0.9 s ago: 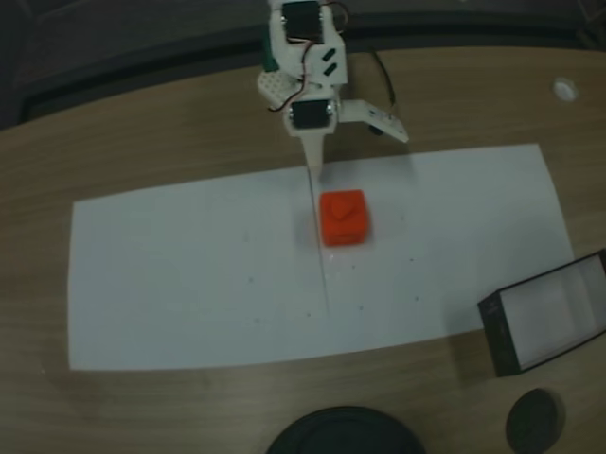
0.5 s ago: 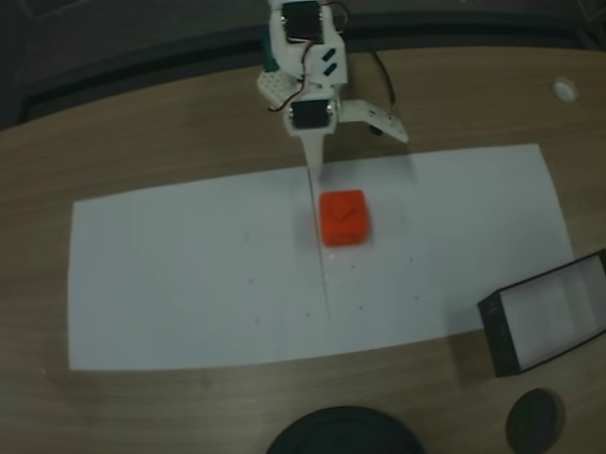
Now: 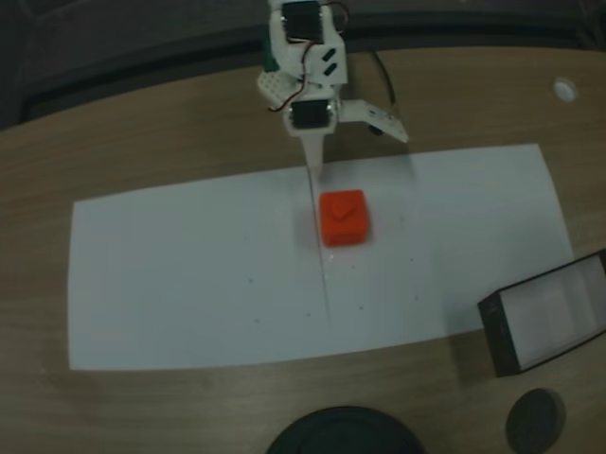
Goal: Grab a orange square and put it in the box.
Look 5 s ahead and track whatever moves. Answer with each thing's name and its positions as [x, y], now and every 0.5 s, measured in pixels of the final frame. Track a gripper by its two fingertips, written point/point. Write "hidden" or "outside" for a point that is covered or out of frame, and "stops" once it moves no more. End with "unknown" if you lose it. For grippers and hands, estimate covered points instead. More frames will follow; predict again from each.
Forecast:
orange cube: [344, 219] [344, 219] [344, 219] [344, 219] [344, 219] [344, 219] [344, 219] [345, 217] [376, 219] [502, 258] [556, 283]
gripper: [317, 188]/[317, 188] [317, 188]/[317, 188] [317, 188]/[317, 188] [317, 188]/[317, 188] [351, 191]/[347, 191] [359, 197]/[350, 183] [338, 222]/[334, 186] [355, 220]/[349, 196] [378, 219]/[369, 201] [543, 219]/[521, 211] [601, 262]/[582, 256]

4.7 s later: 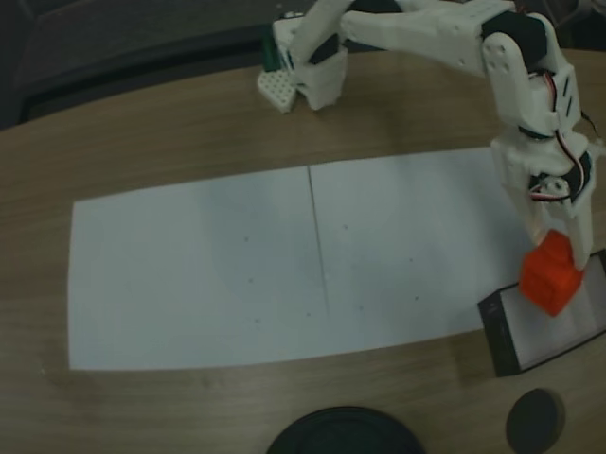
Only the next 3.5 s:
orange cube: [552, 273] [558, 289] [561, 299] [560, 300] stops
gripper: [573, 257]/[551, 248] [599, 271]/[581, 265] [588, 290]/[563, 279] [562, 263]/[559, 261] outside outside outside [308, 176]/[308, 176]

